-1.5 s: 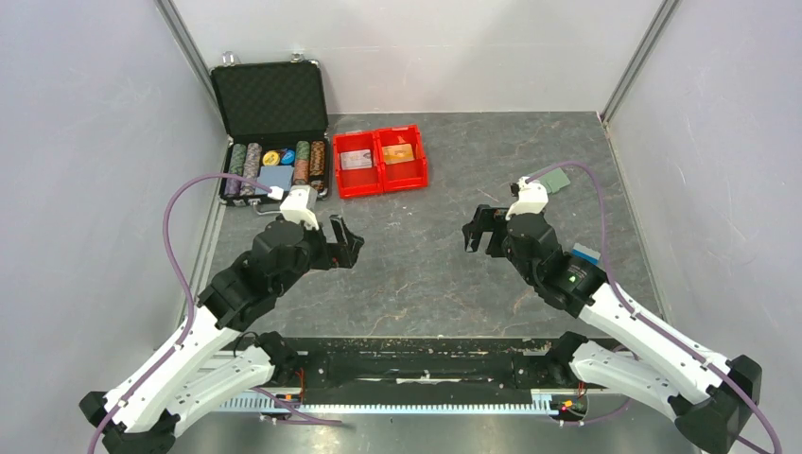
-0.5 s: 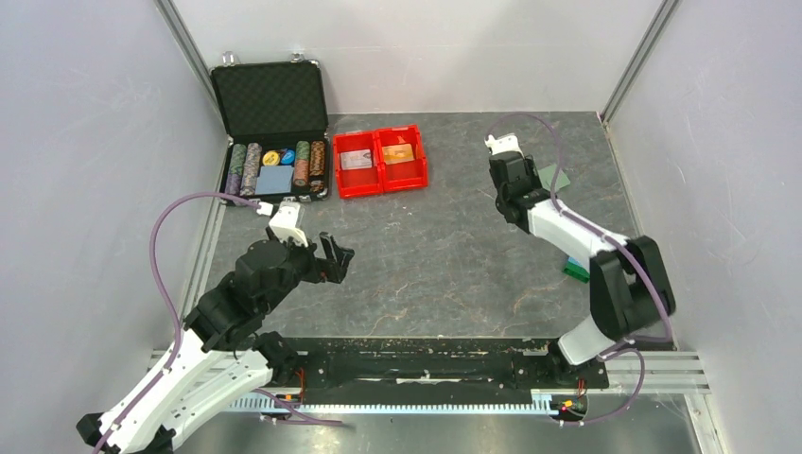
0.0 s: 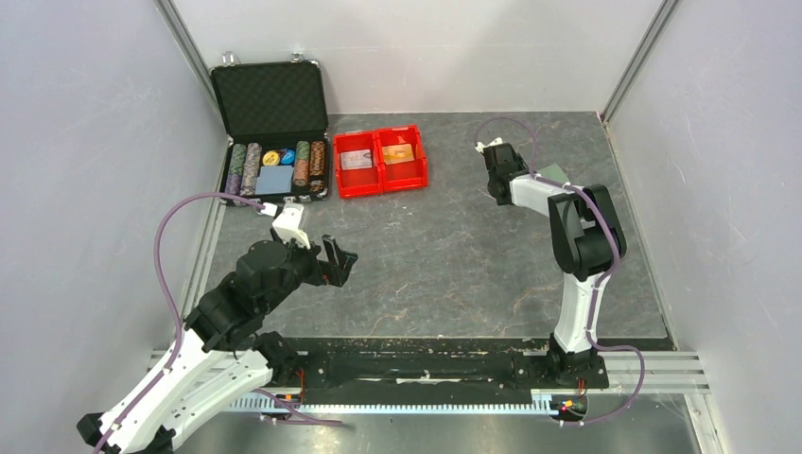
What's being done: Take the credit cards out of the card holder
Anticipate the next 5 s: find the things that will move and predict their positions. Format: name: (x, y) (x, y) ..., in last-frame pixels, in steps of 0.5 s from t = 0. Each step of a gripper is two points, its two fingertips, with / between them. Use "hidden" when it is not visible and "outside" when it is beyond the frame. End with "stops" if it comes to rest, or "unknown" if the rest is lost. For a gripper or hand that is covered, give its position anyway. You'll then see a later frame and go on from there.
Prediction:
green card holder: (553, 179) (553, 179) (553, 179) (553, 176) (553, 174) hidden hidden hidden hidden (435, 280) (435, 280)
robot's right gripper: (528, 190)/(538, 183) (537, 193)/(547, 186) (537, 192)/(546, 185) (537, 186)/(542, 182) (539, 187)/(539, 187) (532, 204)/(532, 204) (502, 229)/(502, 229) (439, 285)/(439, 285) (442, 290)/(452, 285) (435, 271)/(446, 272) (438, 273)/(448, 274)

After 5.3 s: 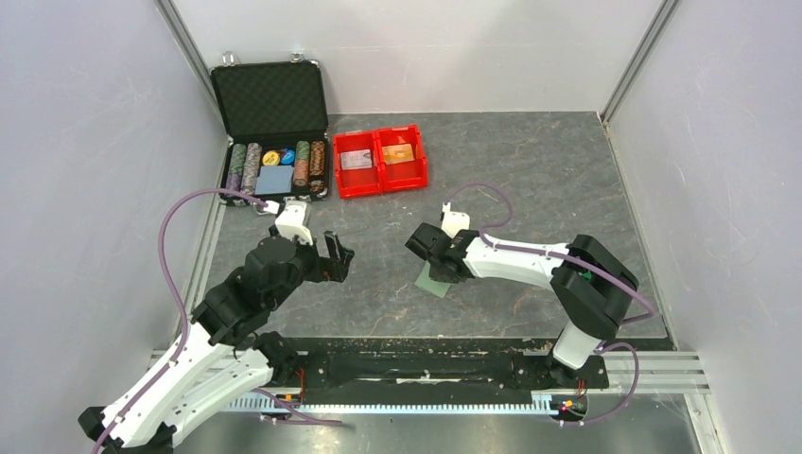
green card holder: (435, 280) (425, 279) (416, 278) (415, 278) (421, 279) stops
robot's left gripper: (317, 246)/(352, 250) (330, 257)/(363, 259) (343, 272)/(375, 273) (370, 278)/(399, 279) (389, 288)/(418, 293) (395, 284)/(424, 290) (396, 282)/(425, 288) (398, 284)/(426, 290) (400, 285)/(429, 291) (401, 282)/(428, 288) (395, 280)/(419, 285)
robot's right gripper: (443, 273)/(447, 273) (438, 275)/(438, 275) (426, 280)/(426, 280) (430, 281)/(430, 281) (431, 277)/(431, 277) (431, 276)/(431, 276) (432, 276)/(432, 276) (433, 277)/(433, 277) (434, 277)/(434, 277) stops

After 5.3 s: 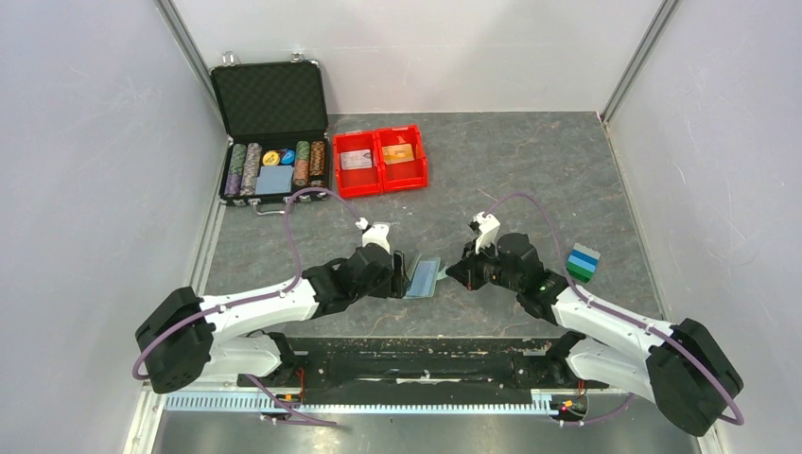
robot's left gripper: (386, 279)/(408, 281) (371, 285)/(392, 286) (372, 287)/(394, 287) (389, 280)/(393, 279) (397, 292)/(397, 292) (396, 294)/(396, 294) (395, 295)/(395, 295) (395, 296)/(396, 296) (382, 295)/(392, 294) stops
robot's right gripper: (447, 270)/(447, 270) (455, 271)/(457, 270) (447, 263)/(454, 260) (439, 279)/(445, 278) (438, 285)/(445, 284) (433, 285)/(441, 285) (426, 288)/(432, 287) (412, 287)/(419, 286) (404, 288)/(415, 286) (396, 286)/(407, 284) (399, 281)/(404, 278)

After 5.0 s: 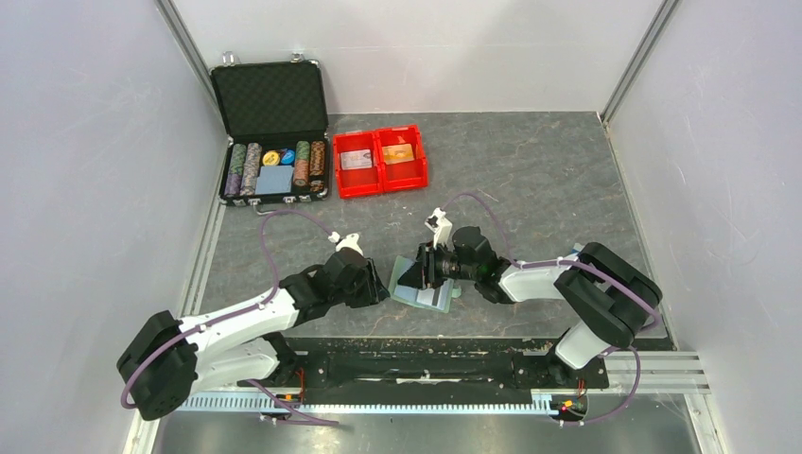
robot's left gripper: (377, 295)/(388, 293) (380, 291)/(390, 290) (388, 291)/(397, 289) (409, 282)/(417, 280) (411, 286)/(419, 285) (408, 295)/(415, 294) (412, 295)/(420, 294) (408, 293)/(418, 292) (407, 294)/(416, 293) (404, 295)/(414, 293) (396, 292)/(406, 290)
robot's right gripper: (399, 281)/(404, 278) (402, 283)/(408, 280) (401, 284)/(408, 280) (420, 265)/(429, 261) (440, 276)/(449, 274) (438, 279)/(446, 277) (437, 278)/(443, 276) (433, 281)/(439, 280) (430, 286)/(434, 285) stops

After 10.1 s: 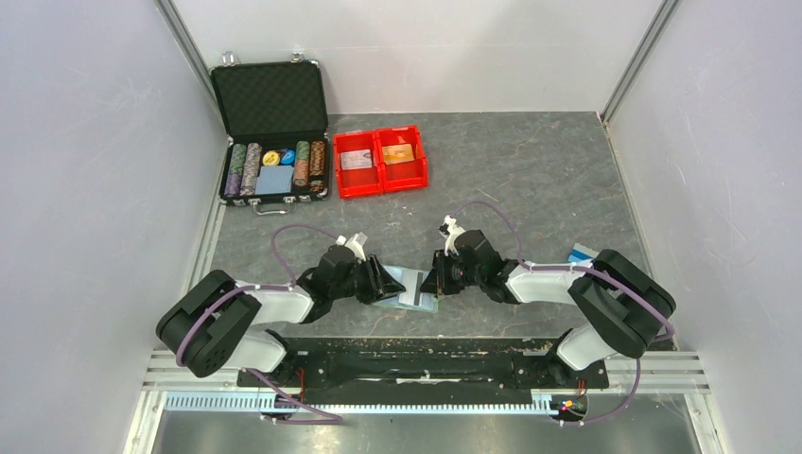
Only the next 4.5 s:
white credit card with black stripe: (411, 288) (410, 288) (403, 283) (393, 275) (387, 264) (384, 252) hidden hidden hidden (396, 232)
robot's left gripper: (397, 291)/(404, 288) (404, 291)/(407, 290) (398, 287)/(398, 287) (390, 284)/(390, 284) (382, 261)/(382, 261) (379, 257)/(379, 257) (385, 249)/(385, 249) (384, 246)/(384, 246) (385, 247)/(385, 247) (381, 246)/(388, 252)
robot's right gripper: (421, 289)/(423, 289) (420, 289)/(421, 288) (421, 287)/(423, 287) (422, 286)/(424, 286) (420, 266)/(425, 263) (404, 216)/(416, 214) (408, 228)/(422, 229) (399, 232)/(412, 235) (395, 231)/(406, 236) (398, 234)/(398, 234)

